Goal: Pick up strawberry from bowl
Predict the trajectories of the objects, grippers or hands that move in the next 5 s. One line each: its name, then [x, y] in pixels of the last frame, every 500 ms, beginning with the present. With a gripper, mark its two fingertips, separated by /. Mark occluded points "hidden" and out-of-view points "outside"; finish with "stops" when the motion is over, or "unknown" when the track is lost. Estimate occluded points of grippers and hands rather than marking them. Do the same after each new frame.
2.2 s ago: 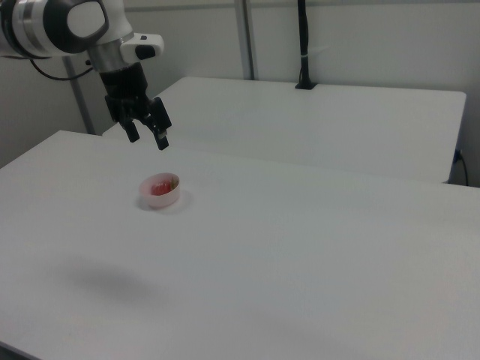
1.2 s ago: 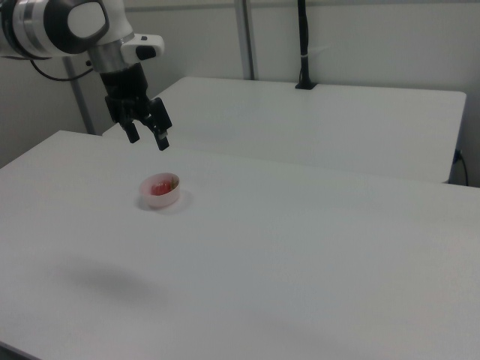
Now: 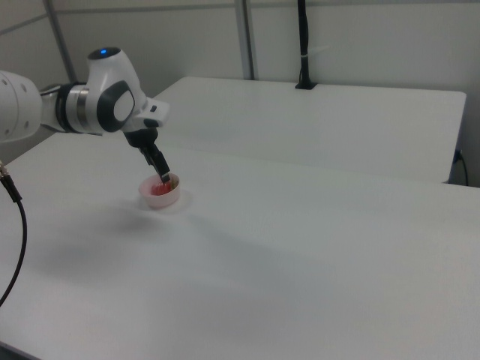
red strawberry: [163, 188] [162, 189] [162, 189] [162, 189] [163, 189] [164, 189] [164, 190] [166, 189] [169, 188] [171, 190] [175, 187]
gripper: [166, 180]/[153, 164] [164, 182]/[153, 168] [170, 189]/[161, 175] [170, 186]/[160, 172] [172, 185]/[162, 173] [172, 194]/[161, 183] [173, 197]/[164, 188] [173, 190]/[167, 184] [172, 189]/[167, 185] [176, 200]/[162, 188] [176, 200]/[168, 195]

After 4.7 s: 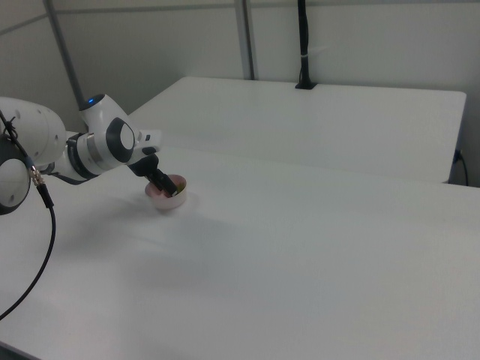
red strawberry: [172, 191] [176, 185] [179, 186] [180, 188] [183, 189] [184, 184] [183, 173] [185, 175] [222, 216] [268, 267] [270, 272]
pink bowl: [166, 192] [167, 193] [168, 193] [169, 193] [172, 194] [175, 194] stops
gripper: [177, 199]/[163, 189] [175, 198]/[170, 195] [177, 193]/[169, 187] [181, 195]/[169, 186] [186, 196]/[175, 187] [185, 191]/[181, 187] [184, 177]/[179, 172] [184, 172]/[178, 170] [233, 214]/[221, 214] [275, 263]/[263, 263] [286, 260]/[253, 260]

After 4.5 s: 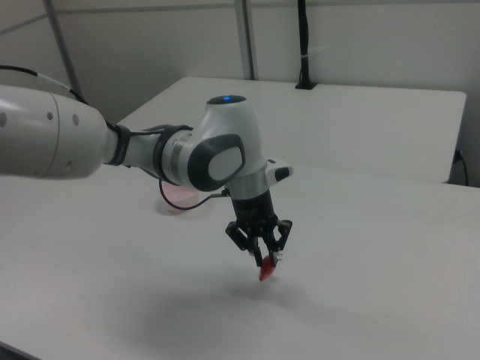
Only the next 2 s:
red strawberry: [268, 267] [270, 272] [272, 276] [274, 281] [275, 281]
gripper: [274, 262]/[262, 262] [286, 261]/[254, 261] [259, 201]/[225, 196] [203, 151]/[173, 143] [177, 140]/[149, 131]

